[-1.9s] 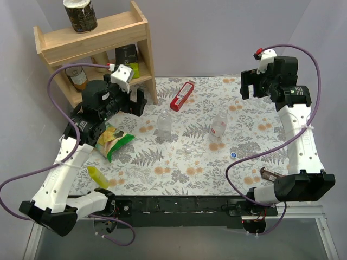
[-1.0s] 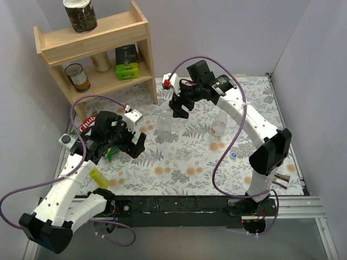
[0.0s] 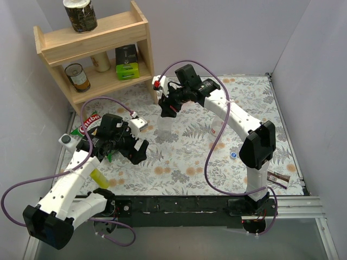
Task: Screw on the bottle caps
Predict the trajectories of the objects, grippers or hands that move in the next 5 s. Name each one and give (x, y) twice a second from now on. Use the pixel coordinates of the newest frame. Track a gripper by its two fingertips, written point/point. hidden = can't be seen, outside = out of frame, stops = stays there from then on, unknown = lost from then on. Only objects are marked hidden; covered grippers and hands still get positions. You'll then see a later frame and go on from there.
clear unlabelled plastic bottle: (164, 124) (164, 124) (160, 125) (157, 125) (157, 126) (157, 124) (160, 115) (159, 112) (160, 110) (160, 110) (162, 116)
robot's left gripper: (133, 145)/(147, 158) (137, 142)/(150, 154) (148, 132)/(160, 146) (156, 128)/(165, 140) (160, 130)/(167, 142) (162, 132)/(166, 139) (162, 127)/(167, 135) (159, 124)/(164, 132) stops
robot's right gripper: (161, 116)/(164, 105) (159, 115)/(160, 110) (156, 113)/(157, 109) (155, 115)/(156, 110) (155, 116)/(156, 112) (156, 118)/(158, 107) (229, 104)/(238, 93) (238, 155)/(244, 144) (232, 156)/(235, 145) (232, 158)/(234, 149) (233, 157)/(234, 152)

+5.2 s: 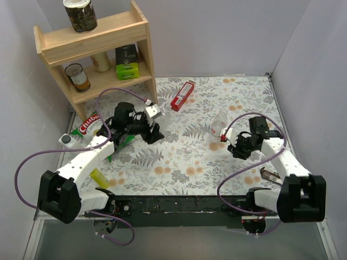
clear unlabelled plastic bottle: (162, 118) (164, 144) (165, 147) (165, 148) stops
blue and white bottle cap: hidden (220, 129) hidden hidden hidden hidden hidden hidden hidden hidden (167, 139)
robot's left gripper: (160, 128)/(164, 136) (166, 146)/(168, 156) (168, 149)/(169, 160) (168, 152)/(169, 162) (168, 151)/(169, 162) (167, 152)/(168, 162) (167, 152)/(169, 162) (167, 151)/(170, 161) (167, 152)/(170, 161) stops
robot's right gripper: (234, 156)/(235, 150) (203, 130)/(203, 123) (177, 142)/(175, 135) (169, 145)/(167, 138) (169, 145)/(166, 138) (170, 146)/(167, 140) (168, 146)/(167, 139) (169, 152)/(167, 135) (166, 147)/(164, 127) (164, 138)/(165, 120) (165, 137)/(165, 120)

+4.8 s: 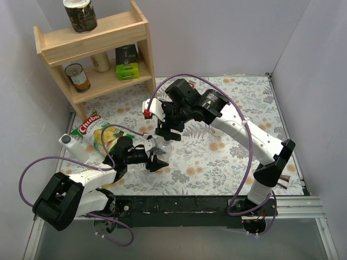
robot's right gripper: (165, 139)/(165, 121) (165, 128)/(166, 107) (168, 149)/(163, 129) (168, 153)/(163, 134) (174, 153)/(170, 133) (173, 137)/(172, 118) (167, 134)/(167, 115) (166, 138)/(166, 121) (166, 139)/(165, 122) (166, 144)/(161, 127) (169, 151)/(163, 137)

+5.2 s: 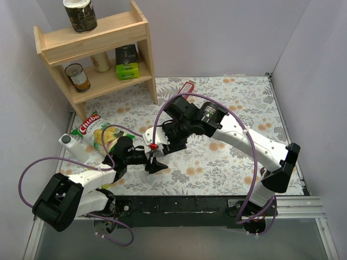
clear unlabelled plastic bottle: (164, 152) (164, 151) (164, 150) (163, 148) (163, 146) (164, 146) (166, 148) (167, 149) (167, 151) (167, 149) (164, 139)
robot's left gripper: (166, 157)/(168, 166) (166, 156)/(168, 166) (167, 153)/(168, 163) (166, 152)/(169, 161) (164, 148)/(168, 158) (164, 147)/(168, 156) (168, 150)/(170, 160) (170, 152)/(171, 162) (170, 153)/(171, 163) (170, 151)/(171, 161) (162, 141)/(167, 150)
robot's right gripper: (169, 150)/(164, 138) (168, 146)/(165, 139) (168, 148)/(165, 141) (167, 145)/(165, 138) (165, 142)/(165, 135) (165, 147)/(167, 131) (182, 148)/(176, 129) (176, 147)/(169, 136) (175, 147)/(170, 139) (175, 145)/(171, 138) (169, 140)/(171, 129)

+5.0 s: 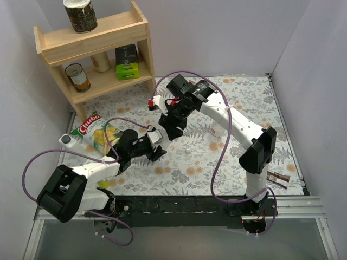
clear unlabelled plastic bottle: (164, 139) (169, 143) (169, 146) (169, 145) (169, 145) (170, 141) (170, 142) (171, 140) (170, 134) (170, 137) (171, 139)
blue and white bottle cap: hidden (176, 133) hidden hidden hidden (179, 126) (180, 129) hidden (176, 119) hidden hidden
robot's left gripper: (162, 142)/(167, 151) (168, 146)/(171, 155) (170, 151)/(171, 161) (172, 150)/(174, 159) (172, 152)/(174, 161) (171, 147)/(173, 156) (170, 148)/(172, 158) (171, 147)/(173, 156) (172, 144)/(174, 151) (171, 149)/(173, 158) (173, 148)/(175, 156)
robot's right gripper: (169, 140)/(171, 130) (182, 140)/(177, 120) (181, 150)/(173, 131) (181, 149)/(175, 130) (185, 151)/(181, 131) (188, 149)/(189, 131) (180, 132)/(182, 115) (178, 144)/(178, 128) (183, 144)/(183, 127) (176, 135)/(177, 117) (178, 144)/(178, 126)

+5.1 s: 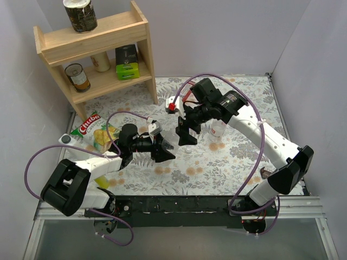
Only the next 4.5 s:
clear unlabelled plastic bottle: (171, 138) (173, 139) (171, 139) (171, 146) (170, 147) (170, 147) (169, 146) (170, 142) (172, 143) (172, 146)
robot's left gripper: (173, 148)/(175, 155) (174, 148)/(176, 155) (171, 148)/(173, 156) (170, 150)/(170, 160) (170, 152)/(170, 162) (170, 153)/(169, 163) (167, 150)/(168, 160) (160, 144)/(164, 154) (169, 149)/(170, 159) (170, 152)/(169, 162)
robot's right gripper: (179, 144)/(179, 126) (183, 147)/(184, 129) (189, 141)/(190, 125) (188, 156)/(180, 141) (188, 150)/(182, 137) (187, 147)/(183, 139) (184, 144)/(182, 138) (175, 135)/(177, 129) (195, 147)/(192, 132) (191, 147)/(186, 132)

